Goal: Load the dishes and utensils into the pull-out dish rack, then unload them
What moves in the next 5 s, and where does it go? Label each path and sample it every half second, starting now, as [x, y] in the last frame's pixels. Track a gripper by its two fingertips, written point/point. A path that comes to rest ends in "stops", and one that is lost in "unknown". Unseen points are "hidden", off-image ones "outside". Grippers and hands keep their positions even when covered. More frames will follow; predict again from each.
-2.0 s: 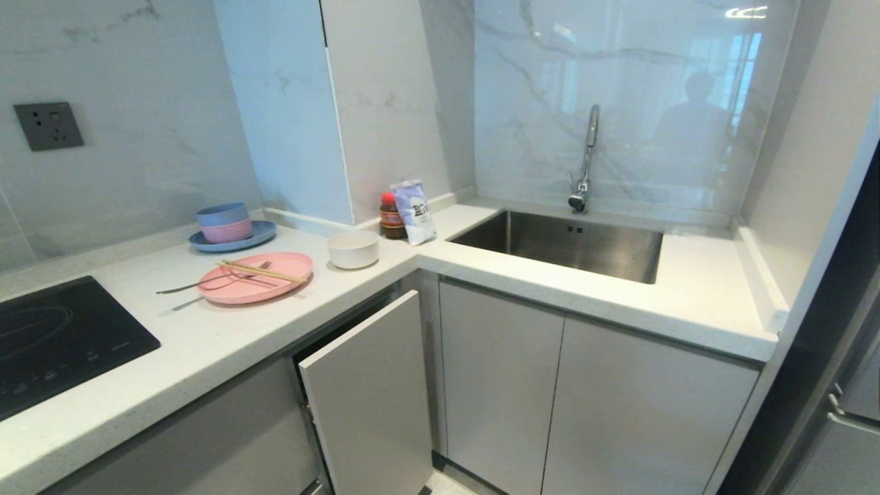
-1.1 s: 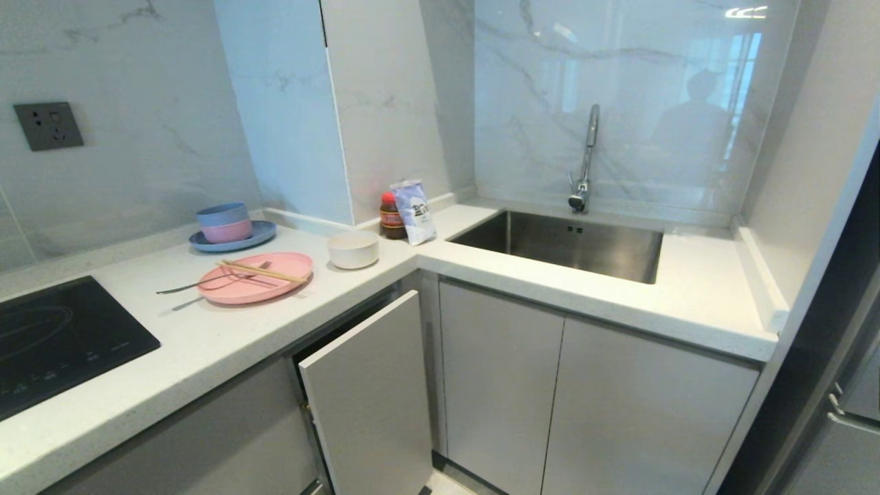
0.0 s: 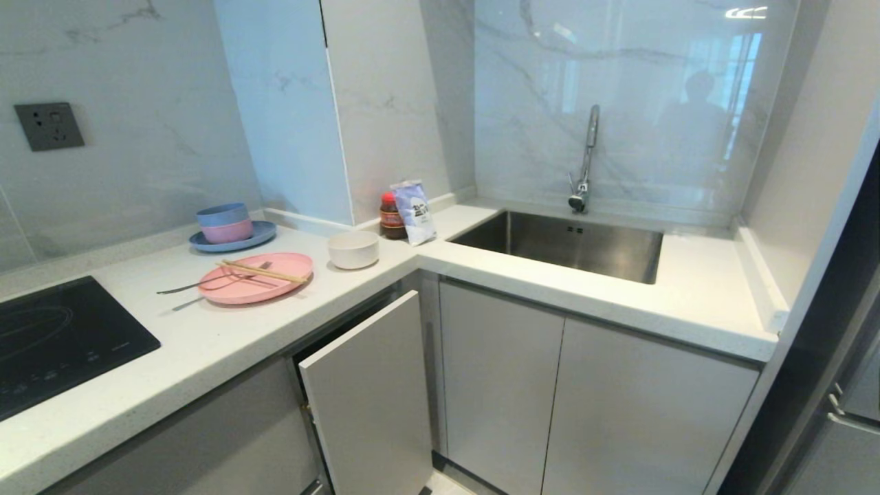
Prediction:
robot's left gripper: outside outside [121, 122]/[123, 122] [273, 238]/[274, 238] [314, 295]/[315, 295] [338, 324]/[339, 325] [335, 333]/[358, 341] [335, 338]/[374, 354] [326, 338]/[371, 356] [329, 345]/[376, 365] [339, 350]/[386, 371]

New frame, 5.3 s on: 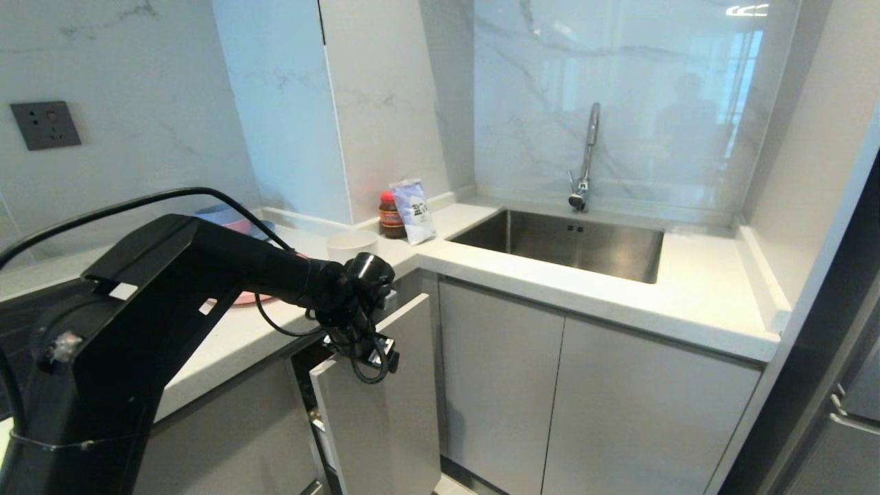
pull-out dish rack drawer: [377, 408] [385, 410] [393, 412] [403, 415] [413, 418] [418, 419] [424, 420] [428, 421] stops
robot's left gripper: [348, 351]/[395, 371] [365, 355]/[413, 374] [382, 366]/[430, 389] [407, 380]/[456, 400] [424, 393]/[474, 416] [442, 406]/[493, 433] [456, 425]/[509, 459] [467, 434]/[523, 469] [463, 422]/[519, 454] [472, 433]/[530, 472] [474, 436]/[533, 476]

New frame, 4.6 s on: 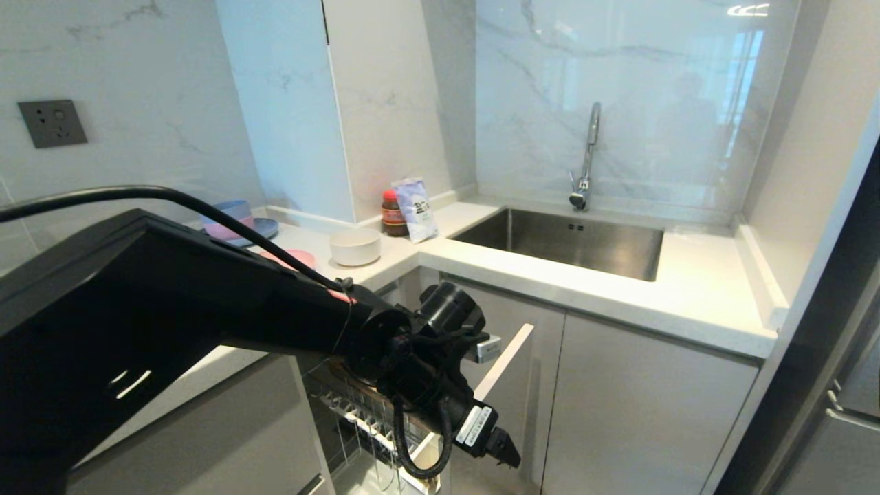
robot's left gripper: [473, 435]/[531, 474] [472, 433]/[530, 472] [454, 398]/[510, 428] [429, 343]/[473, 359] [409, 290]/[411, 290] [286, 187]/[287, 187] [36, 77]/[38, 77] outside outside outside outside

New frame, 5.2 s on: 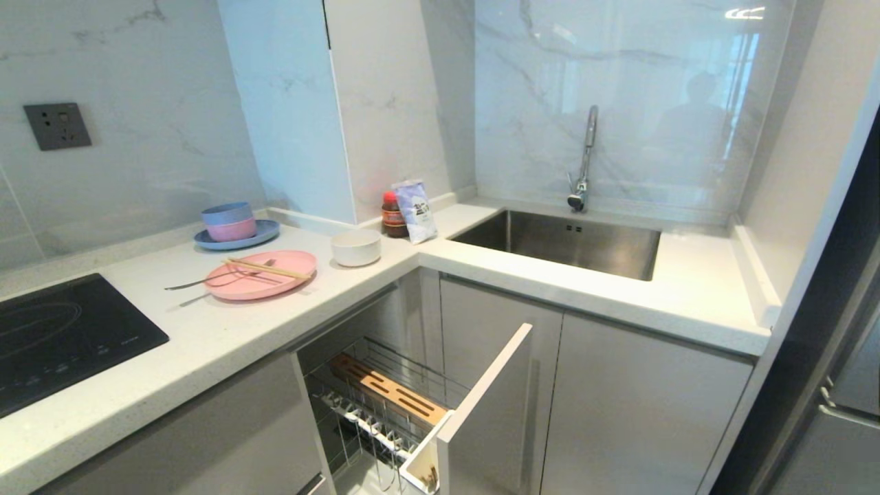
pull-out dish rack drawer: [430, 421] [430, 421] [430, 420] [430, 419] [430, 417] [427, 408] [424, 397] [423, 387] [420, 379] stops
pair of wooden chopsticks: [268, 268] [268, 268] [268, 268] [266, 266] [263, 263] [241, 247] [211, 229] [174, 211] [138, 195] [124, 190] [124, 190]

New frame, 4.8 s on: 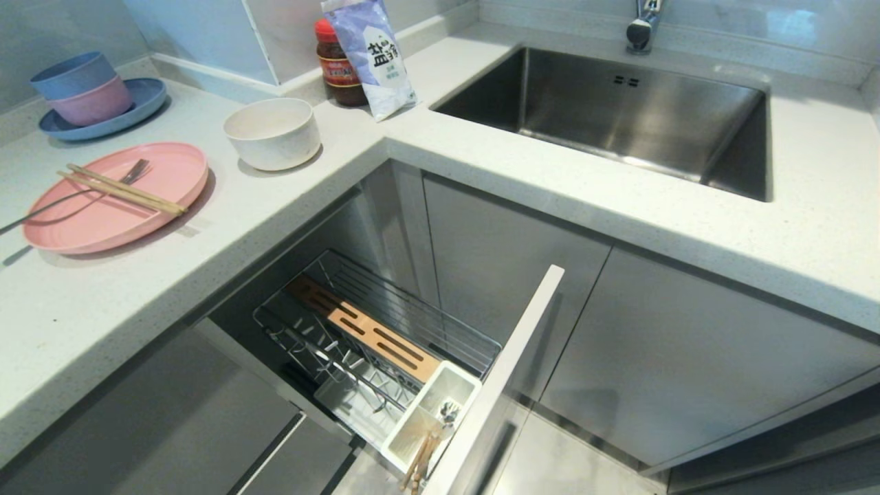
robot's left gripper: outside outside outside outside outside [82, 101]/[83, 100] [79, 158]/[81, 157] [58, 190]/[98, 169] [52, 207]/[130, 167] [64, 221]/[152, 176] [70, 226]/[161, 180]

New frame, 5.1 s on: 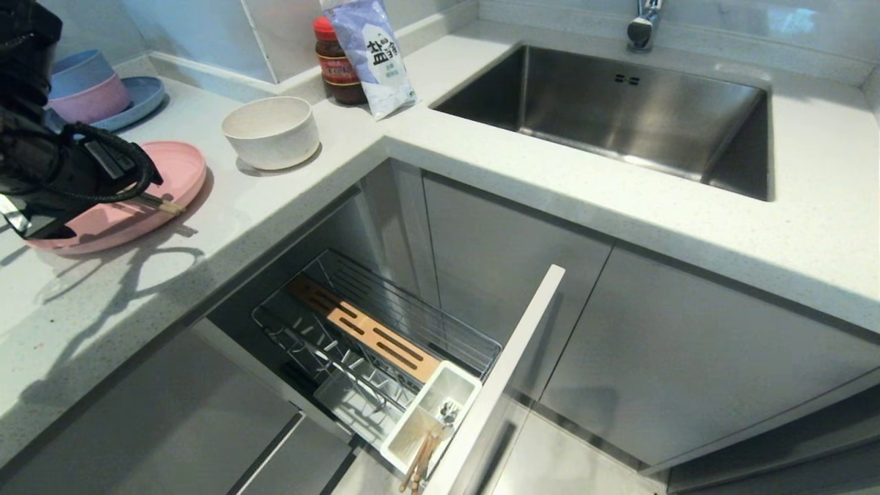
pair of wooden chopsticks: [121, 188] [121, 188] [112, 194] [101, 190] [115, 189] [153, 199] [179, 261] [150, 379] [228, 419] [286, 455] [325, 477]
robot's left gripper: [71, 226]/[162, 181] [73, 229]/[166, 183] [103, 215]/[142, 195] [120, 204]/[127, 201] [89, 162]/[97, 158] [144, 134]/[152, 128] [213, 245]/[221, 242] [163, 378]/[172, 381] [247, 424]/[255, 428] [310, 459]/[317, 462] outside

